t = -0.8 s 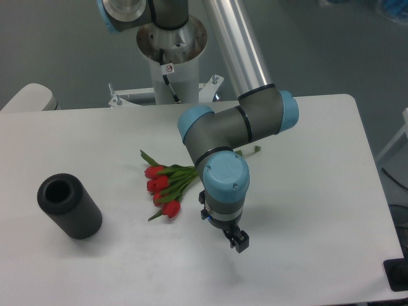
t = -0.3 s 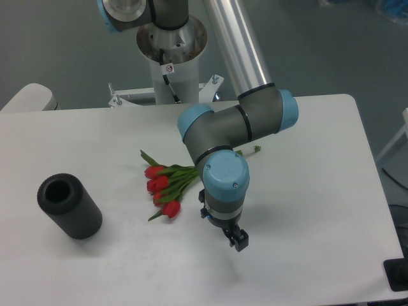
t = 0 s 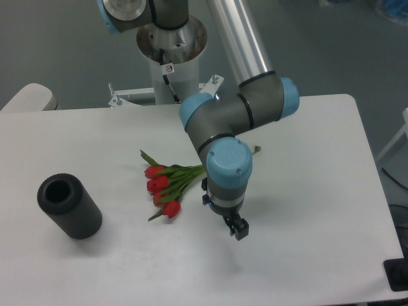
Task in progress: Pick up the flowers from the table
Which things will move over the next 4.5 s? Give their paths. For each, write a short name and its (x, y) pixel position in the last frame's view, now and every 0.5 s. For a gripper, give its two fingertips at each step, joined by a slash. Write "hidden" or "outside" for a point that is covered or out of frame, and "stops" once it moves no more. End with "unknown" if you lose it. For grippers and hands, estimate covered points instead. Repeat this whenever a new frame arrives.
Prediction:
bunch of red tulips: (187, 178) (187, 178) (187, 178) (187, 178) (190, 181) (197, 186) (204, 196) (208, 212) (212, 227) (216, 240)
gripper: (235, 232)/(214, 203) (229, 207)/(213, 177) (211, 187)/(197, 158) (205, 181)/(192, 153) (202, 176)/(199, 171) (208, 179)/(207, 177) (217, 187)/(217, 187) (225, 208)/(225, 208) (232, 226)/(232, 226) (229, 228)/(229, 227)

